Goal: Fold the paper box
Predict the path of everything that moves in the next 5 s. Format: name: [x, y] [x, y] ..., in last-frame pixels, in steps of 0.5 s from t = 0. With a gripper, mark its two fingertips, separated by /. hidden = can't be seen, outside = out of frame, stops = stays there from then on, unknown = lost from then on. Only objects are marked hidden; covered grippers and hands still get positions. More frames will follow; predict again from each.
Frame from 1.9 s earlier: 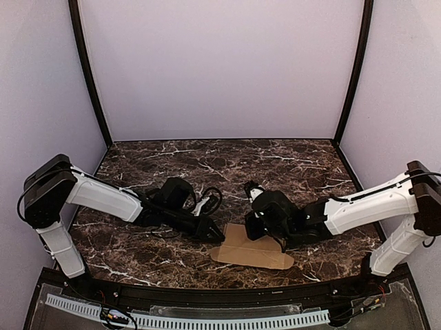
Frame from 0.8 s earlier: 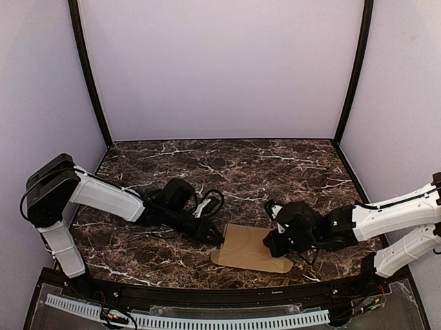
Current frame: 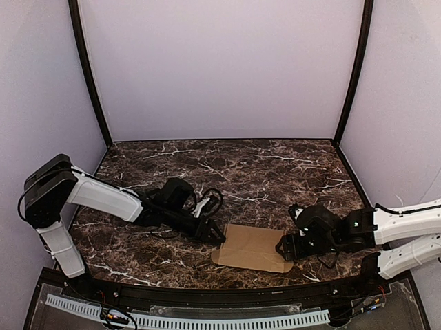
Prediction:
brown cardboard box: [251, 248] [249, 248] [239, 251] [228, 254] [225, 250] [225, 245] [224, 243] [223, 241] [215, 233] [204, 228] [196, 236]
robot's left gripper: [215, 240]/[224, 240] [196, 229]/[210, 230] [182, 232]/[199, 232] [178, 247]/[193, 242] [178, 249]/[193, 238] [188, 249]/[200, 236] [199, 243]/[202, 233] [199, 241]/[202, 232] [193, 236]/[193, 225] [182, 228]/[180, 216] [175, 231]/[172, 219]
robot's right gripper: [277, 247]/[296, 243] [271, 243]/[284, 243] [258, 239]/[266, 240] [248, 234]/[251, 235] [251, 232]/[252, 232] [251, 232]/[252, 232] [252, 231]/[253, 231] [251, 226]/[261, 227] [252, 224]/[268, 201] [257, 245]/[262, 206] [241, 245]/[243, 219]

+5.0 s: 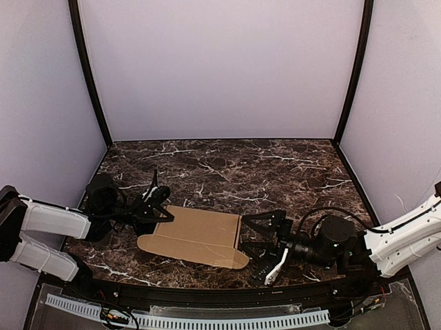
brown cardboard box: [196, 237] [192, 240] [190, 241] [190, 239] [208, 227] [213, 229] [213, 231] [210, 232] [208, 232] stops
robot's left gripper: [175, 231]/[172, 219] [172, 234]/[169, 222] [171, 234]/[167, 223] [170, 232]/[167, 221] [168, 215]/[165, 205] [158, 199]/[159, 199] [161, 216]/[168, 220] [159, 216]/[168, 221] [166, 220]/[172, 223] stops
robot's right gripper: [241, 246]/[242, 220] [230, 249]/[230, 232] [225, 247]/[224, 235] [226, 245]/[225, 235] [241, 240]/[242, 225] [247, 244]/[248, 224] [244, 247]/[244, 230] [239, 249]/[238, 232] [238, 248]/[237, 231] [237, 250]/[237, 234] [233, 251]/[234, 235]

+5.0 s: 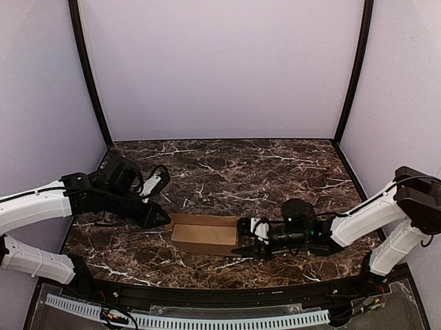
robot's left gripper: [169, 221]/[170, 221] [170, 220]/[170, 221] [172, 220]/[172, 220] [170, 222]/[171, 222] [171, 225]/[172, 226] [174, 231]/[175, 232] [174, 231]/[175, 231] [177, 229]/[178, 229] stops
robot's right gripper: [232, 251]/[233, 235] [227, 252]/[231, 236] [227, 252]/[231, 237] [226, 252]/[231, 238] [226, 253]/[231, 239] [227, 251]/[235, 233] [232, 246]/[242, 221] [249, 235]/[265, 209] [258, 243]/[272, 220] [255, 241]/[264, 224] [249, 234]/[253, 224]

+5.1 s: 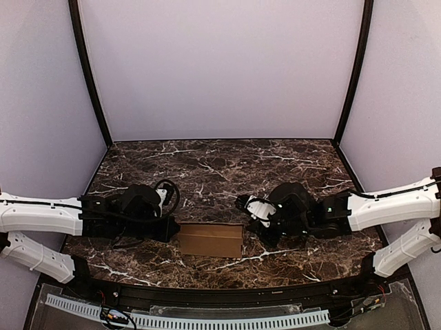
robot's right gripper: [247, 228]/[249, 224] [245, 225]/[246, 225] [245, 223]/[245, 223] [245, 229]/[245, 228] [246, 231]/[246, 231] [245, 231]/[246, 230] [243, 231]/[243, 231] [240, 228]/[240, 228] [240, 224]/[240, 224] [241, 224]/[241, 224] [242, 232]/[243, 232]

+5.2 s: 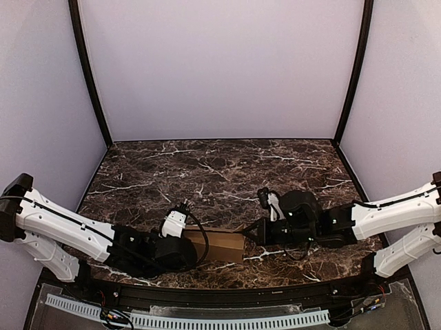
brown cardboard box: [213, 245] [215, 247] [216, 247] [216, 247] [218, 247] [220, 247] [222, 246] [223, 246] [224, 245] stops
robot's left gripper: [182, 233]/[183, 234] [184, 233]/[185, 234] [185, 233]/[186, 234] [185, 233]/[186, 234] [185, 233]/[186, 234] [188, 235]/[189, 235] [190, 235]/[191, 235] [191, 235]/[192, 235] [191, 235]/[192, 235] [191, 235]/[192, 235] [194, 235]/[195, 235]
robot's right gripper: [243, 233]/[243, 233] [244, 237]/[244, 237] [245, 243]/[246, 243] [245, 248]/[245, 248] [242, 253]/[246, 253] [253, 254]/[262, 252] [258, 221]/[258, 221] [257, 243]/[257, 243] [257, 240]/[257, 240] [257, 234]/[257, 234] [263, 228]/[263, 228]

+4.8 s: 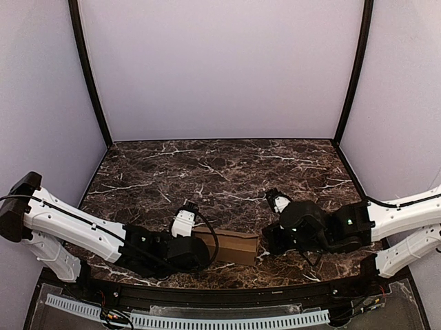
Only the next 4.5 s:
robot's right gripper: [263, 231]/[263, 231] [253, 230]/[254, 230] [251, 247]/[251, 247] [254, 244]/[254, 244] [257, 234]/[265, 233] [256, 244]/[262, 244] [256, 245]/[259, 245] [251, 245]/[259, 246] [253, 249]/[262, 249] [255, 255]/[264, 255]

